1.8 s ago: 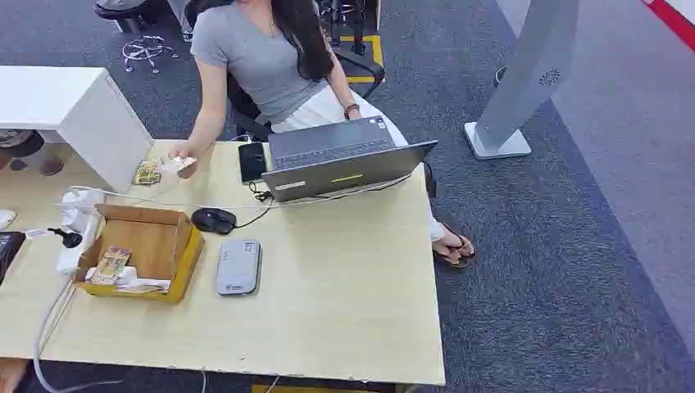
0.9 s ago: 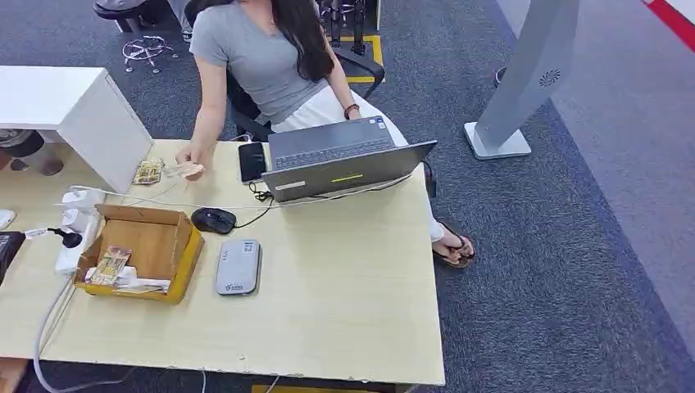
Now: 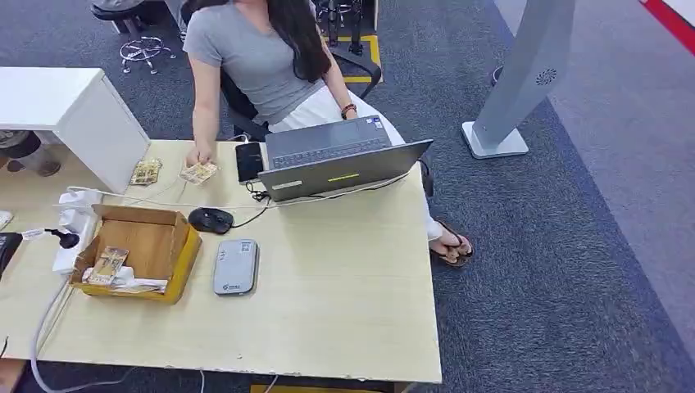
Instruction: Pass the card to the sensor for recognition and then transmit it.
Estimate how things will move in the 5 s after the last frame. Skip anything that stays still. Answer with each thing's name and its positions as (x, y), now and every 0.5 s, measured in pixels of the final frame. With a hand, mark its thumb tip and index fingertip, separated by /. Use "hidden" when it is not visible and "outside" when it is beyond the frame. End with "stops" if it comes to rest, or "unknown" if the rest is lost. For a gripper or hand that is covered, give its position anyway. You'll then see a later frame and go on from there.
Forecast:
yellow printed card: (199, 173) (177, 152) (112, 138) (98, 143) (108, 139) (107, 132) (106, 132) (109, 134) (170, 185) (217, 226) (216, 245)
gray robot hand: outside outside (73, 153)/(20, 72) (93, 161)/(54, 79) (103, 150)/(91, 109) (101, 138)/(100, 126) (101, 138)/(100, 126) (103, 140)/(102, 128) (167, 192)/(167, 179) (217, 231)/(215, 218) (214, 251)/(214, 238)
human hand: (203, 165)/(190, 168) (177, 149)/(175, 155) (110, 131)/(107, 136) (95, 134)/(88, 135) (105, 135)/(100, 138) (176, 159)/(179, 167) (212, 175)/(209, 184) stops

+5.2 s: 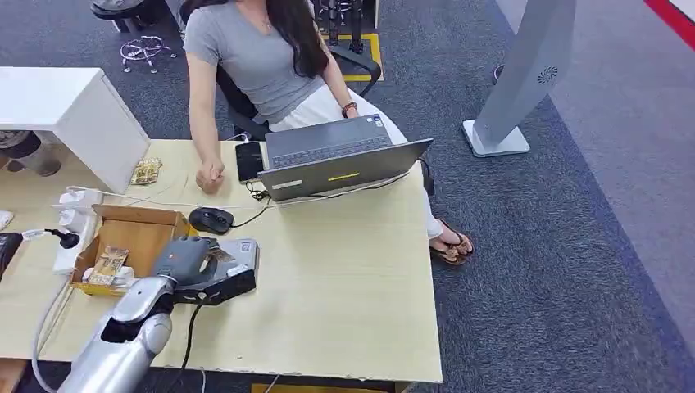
yellow printed card: (216, 254) (211, 256) (206, 244) (183, 188) (143, 100) (142, 108) (203, 181) (207, 195) stops
gray robot hand: (213, 261)/(214, 248) (206, 262)/(207, 248) (202, 250)/(202, 237) (178, 194)/(177, 181) (135, 106)/(134, 93) (130, 111)/(127, 95) (144, 148)/(126, 75) (170, 188)/(146, 121) (182, 322)/(165, 264) (145, 350)/(140, 280) (124, 342)/(116, 271)
human hand: (216, 178)/(212, 187) (217, 179)/(213, 188) (217, 179)/(213, 187) (197, 152)/(195, 166) (154, 100)/(157, 125) (144, 104)/(141, 112) (203, 167)/(194, 170) stops

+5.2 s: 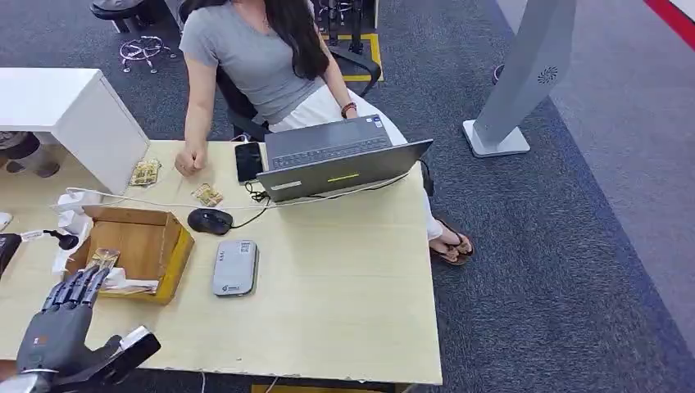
yellow printed card: (100, 267) (100, 267) hidden (100, 267) (100, 267) (104, 273) (116, 287) (124, 295) (127, 294) (127, 293) (121, 266)
yellow cardboard box: (128, 255) (128, 255) (128, 255) (128, 255) (128, 255) (128, 258) (126, 264) (125, 269) stops
gray robot hand: (117, 339)/(108, 268) (123, 326)/(113, 258) (139, 315)/(128, 250) (142, 317)/(132, 252) (138, 318)/(127, 254) (134, 315)/(125, 261) (131, 305)/(126, 275) (130, 299)/(126, 283) (131, 299)/(127, 282) (131, 297)/(126, 281) (123, 270)/(118, 252)

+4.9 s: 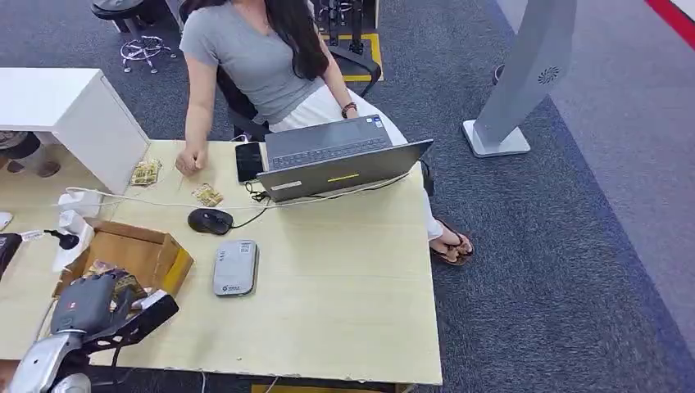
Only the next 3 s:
yellow printed card: (126, 288) (102, 180) (91, 148) (88, 135) (87, 122) (96, 124) (179, 168)
gray robot hand: (128, 292)/(124, 275) (103, 183)/(93, 162) (92, 151)/(81, 130) (91, 140)/(78, 117) (92, 130)/(77, 105) (99, 134)/(88, 91) (120, 216)/(67, 153)
human hand: (199, 166)/(191, 172) (183, 160)/(181, 169) (126, 148)/(128, 158) (111, 142)/(115, 151) (111, 137)/(114, 146) (117, 137)/(119, 147) (179, 164)/(175, 170)

